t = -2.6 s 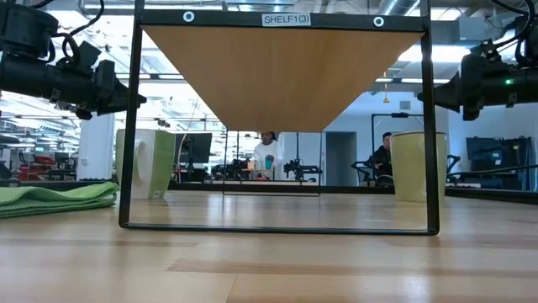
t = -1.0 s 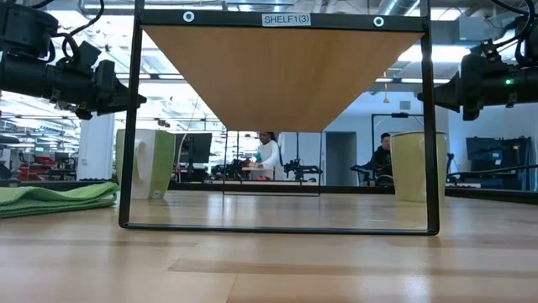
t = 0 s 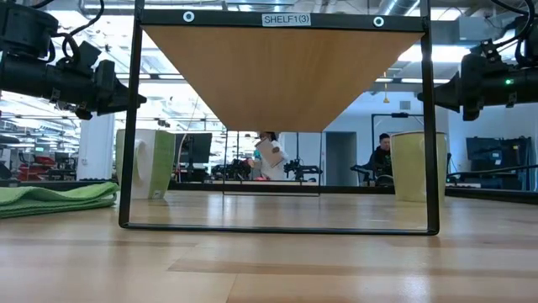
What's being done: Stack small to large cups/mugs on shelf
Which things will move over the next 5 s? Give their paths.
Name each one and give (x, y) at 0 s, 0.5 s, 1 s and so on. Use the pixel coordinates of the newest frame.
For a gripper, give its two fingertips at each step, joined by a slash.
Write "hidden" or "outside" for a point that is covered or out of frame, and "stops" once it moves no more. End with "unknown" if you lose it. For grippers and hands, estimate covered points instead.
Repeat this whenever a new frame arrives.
robot's right gripper: (417, 97)/(418, 98) (417, 97)/(418, 99) (416, 95)/(418, 100) (424, 57)/(425, 65) (429, 26)/(430, 35) (430, 49)/(436, 59) (447, 59)/(459, 68) (451, 68)/(463, 78) (437, 96)/(451, 104) (439, 109)/(454, 117) (419, 117)/(447, 126)

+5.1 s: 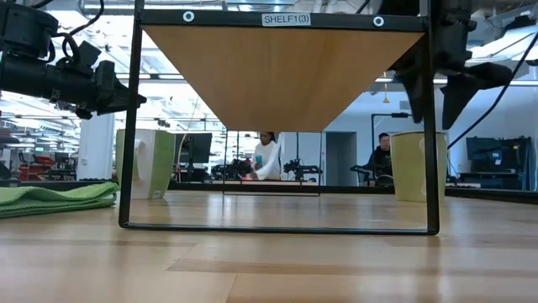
robot's right gripper: (414, 122)/(444, 129) (407, 122)/(440, 129) (420, 129)/(454, 132) (415, 141)/(448, 144) (411, 140)/(443, 144) (410, 140)/(442, 144) (415, 163)/(447, 162) (412, 160)/(443, 160) (411, 159)/(442, 159) (408, 159)/(438, 159) (408, 158)/(433, 159)

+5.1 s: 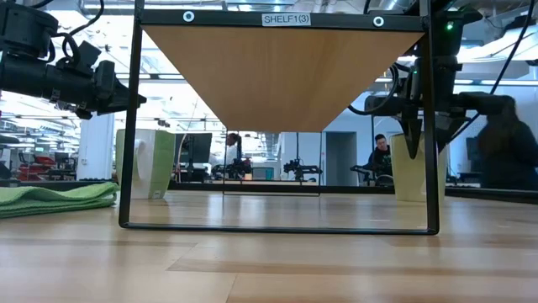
yellow mug with white handle: (419, 167) (415, 167) (415, 167) (409, 163) (398, 146) (385, 119) (370, 91) hidden (324, 43) (303, 39) hidden
robot's right gripper: (409, 158)/(430, 158) (424, 158)/(434, 157) (427, 158)/(435, 158) (424, 158)/(431, 157) (408, 135)/(415, 134) (396, 106)/(402, 106) (386, 77)/(391, 77) (365, 54)/(369, 56) (339, 39)/(343, 43) (321, 41)/(324, 44) (302, 45)/(305, 48)

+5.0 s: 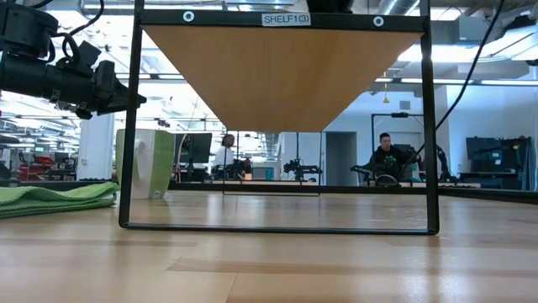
robot's right gripper: (302, 45)/(305, 48) (305, 55)/(306, 57) (307, 60)/(307, 62) (305, 68)/(305, 70) (303, 76)/(302, 78) (303, 76)/(302, 79) (304, 77)/(303, 79) (305, 79)/(304, 80) (305, 79)/(304, 80) (304, 78)/(304, 80) (308, 76)/(306, 80)

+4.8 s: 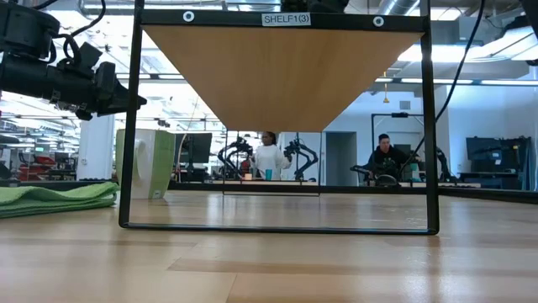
robot's right gripper: (304, 75)/(303, 79) (312, 78)/(310, 81) (348, 83)/(347, 86) (350, 45)/(350, 53) (369, 35)/(369, 43) (376, 60)/(376, 68) (381, 75)/(382, 81) (393, 94)/(393, 99) (401, 82)/(401, 88) (409, 77)/(408, 84) (411, 88)/(409, 93)

